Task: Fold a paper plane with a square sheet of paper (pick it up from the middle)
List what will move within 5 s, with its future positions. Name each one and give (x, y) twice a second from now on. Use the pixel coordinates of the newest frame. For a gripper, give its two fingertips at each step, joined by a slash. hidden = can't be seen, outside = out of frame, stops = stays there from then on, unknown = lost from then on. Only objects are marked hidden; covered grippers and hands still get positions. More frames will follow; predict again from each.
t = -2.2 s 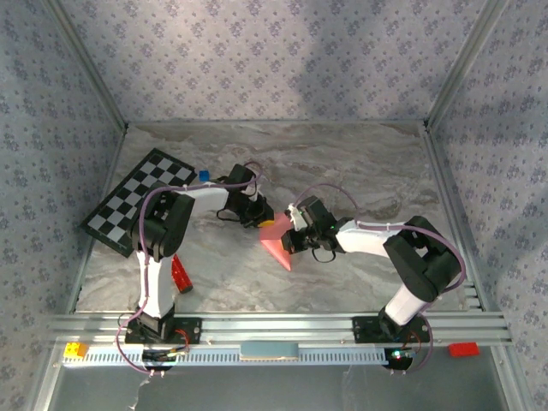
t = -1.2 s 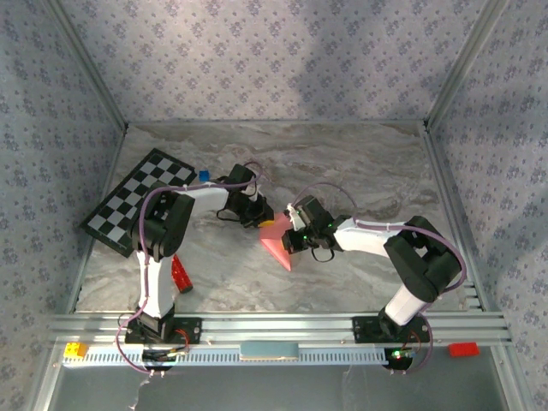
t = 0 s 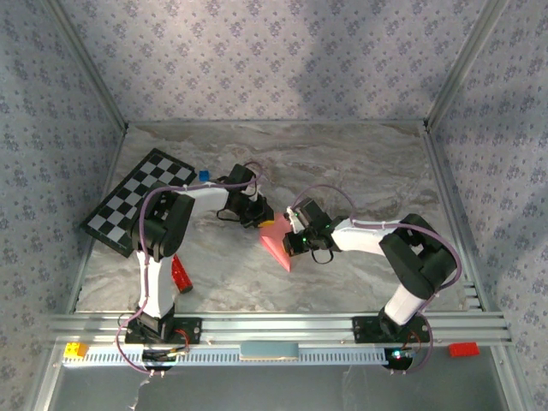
robot's left gripper: (272, 223)/(274, 222) (271, 218)/(277, 215) (269, 223)/(271, 222) (275, 236)/(275, 236) (275, 239)/(275, 239) (275, 242)/(275, 242) stops
robot's right gripper: (286, 246)/(286, 246) (285, 246)/(285, 246) (284, 243)/(285, 243) (285, 242)/(285, 242) (285, 242)/(285, 242) (285, 242)/(285, 242) (285, 242)/(285, 242) (284, 235)/(292, 234) (277, 246)/(278, 246) (270, 253)/(271, 253) (276, 256)/(277, 256)

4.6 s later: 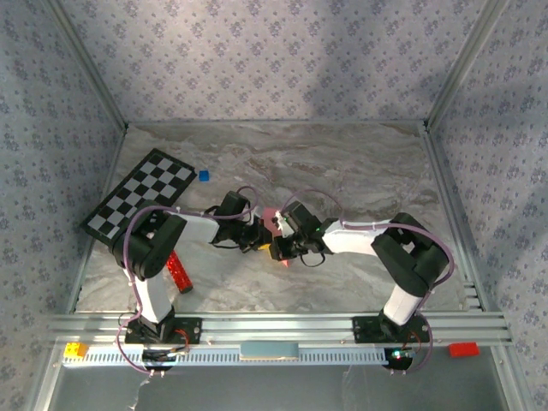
robot's left gripper: (274, 244)/(274, 244) (275, 244)/(275, 244) (275, 244)/(275, 244) (275, 244)/(275, 244) (275, 244)/(275, 244) (275, 244)/(275, 244) (274, 244)/(274, 244) (274, 243)/(274, 243) (275, 240)/(275, 240) (263, 231)/(263, 231) (254, 224)/(255, 223)
robot's right gripper: (271, 254)/(273, 254) (276, 257)/(278, 257) (279, 259)/(281, 258) (285, 263)/(287, 263) (288, 263)/(290, 262) (276, 248)/(277, 248) stops

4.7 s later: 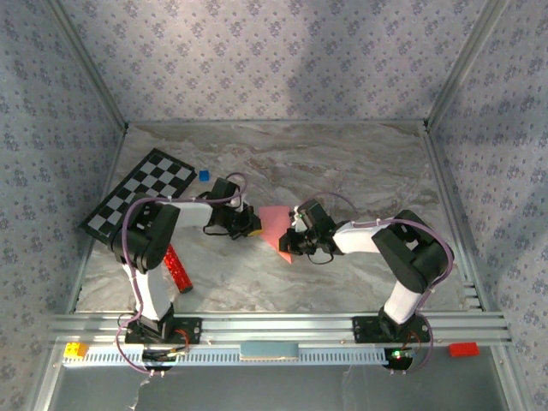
robot's left gripper: (261, 230)/(261, 230) (261, 222)/(262, 222) (269, 237)/(269, 237) (269, 238)/(269, 238) (269, 237)/(269, 237) (269, 237)/(269, 237) (269, 237)/(269, 237) (268, 237)/(268, 237) (268, 237)/(268, 237) (268, 236)/(268, 236) (266, 230)/(268, 229)
robot's right gripper: (280, 248)/(280, 248) (280, 248)/(280, 248) (280, 248)/(281, 249) (270, 241)/(271, 241) (271, 246)/(271, 246) (278, 248)/(280, 249) (280, 255)/(281, 255) (284, 257)/(285, 258) (295, 263)/(296, 263) (282, 249)/(284, 249) (284, 251)/(285, 251)

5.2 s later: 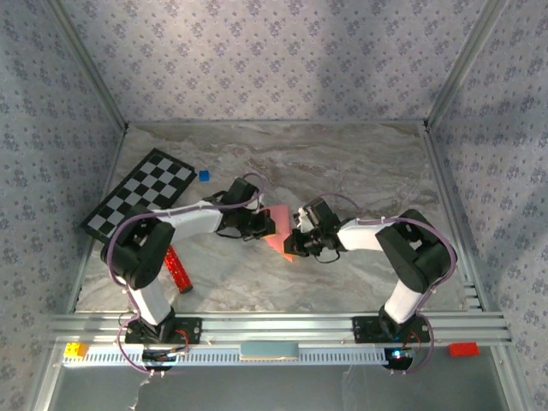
robot's left gripper: (275, 233)/(275, 233) (279, 245)/(279, 245) (280, 245)/(280, 245) (279, 245)/(279, 245) (278, 244)/(278, 244) (271, 237)/(275, 235) (256, 233)/(262, 230) (251, 232)/(258, 227) (252, 232)/(260, 225) (256, 231)/(261, 225) (258, 228)/(262, 225)
robot's right gripper: (284, 251)/(285, 251) (284, 251)/(285, 251) (282, 249)/(283, 249) (284, 253)/(285, 254) (291, 257)/(293, 257) (290, 245)/(297, 246) (283, 242)/(289, 243) (283, 238)/(285, 238) (287, 237)/(288, 237) stops

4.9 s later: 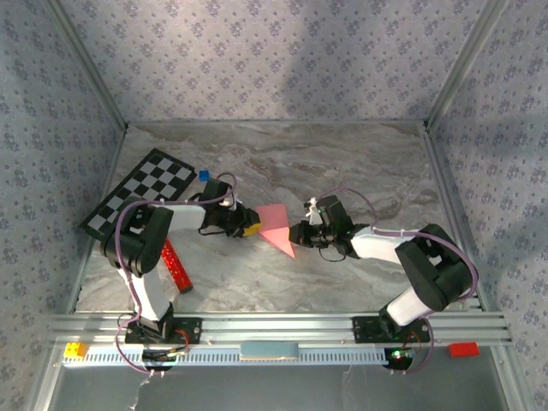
robot's right gripper: (288, 236)/(289, 236) (289, 235)/(290, 236) (290, 236)/(291, 237) (297, 233)/(308, 235) (276, 254)/(286, 246) (280, 247)/(286, 242) (284, 243)/(286, 241) (283, 243)/(284, 243) (283, 245)/(284, 244) (283, 244)/(286, 242) (283, 245)/(289, 241)

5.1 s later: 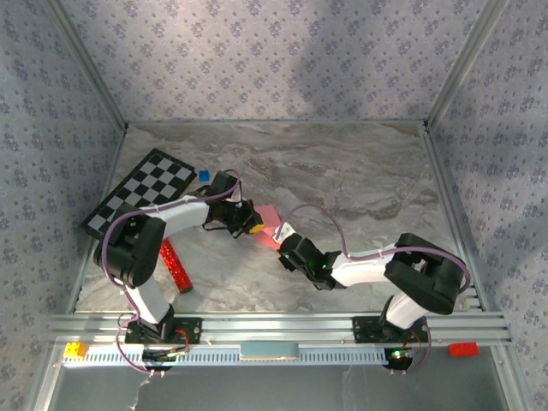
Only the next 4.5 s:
robot's left gripper: (263, 227)/(263, 227) (263, 227)/(263, 227) (263, 226)/(263, 226) (264, 226)/(264, 226) (260, 228)/(265, 223) (251, 225)/(262, 216) (250, 225)/(260, 217) (252, 225)/(252, 225) (258, 223)/(258, 223) (253, 228)/(258, 224)
robot's right gripper: (283, 245)/(289, 240) (282, 247)/(293, 237) (280, 246)/(289, 237) (281, 246)/(286, 240) (283, 244)/(284, 243) (278, 245)/(278, 245) (276, 246)/(276, 245) stops

